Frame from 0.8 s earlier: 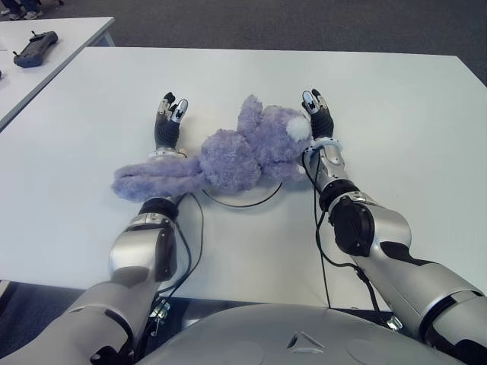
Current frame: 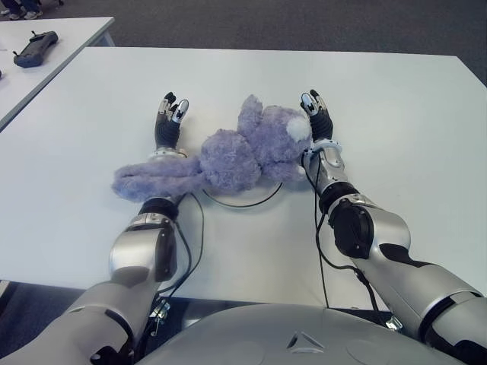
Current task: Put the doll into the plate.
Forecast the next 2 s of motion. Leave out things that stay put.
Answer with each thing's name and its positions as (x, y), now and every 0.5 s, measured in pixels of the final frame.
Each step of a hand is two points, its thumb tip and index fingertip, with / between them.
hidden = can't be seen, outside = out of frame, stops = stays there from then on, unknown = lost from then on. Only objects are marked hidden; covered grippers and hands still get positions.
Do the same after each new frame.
right robot hand: (304, 95)/(313, 91) (298, 98)/(304, 93) (291, 102)/(294, 94) (288, 102)/(291, 95) (288, 102)/(290, 95)

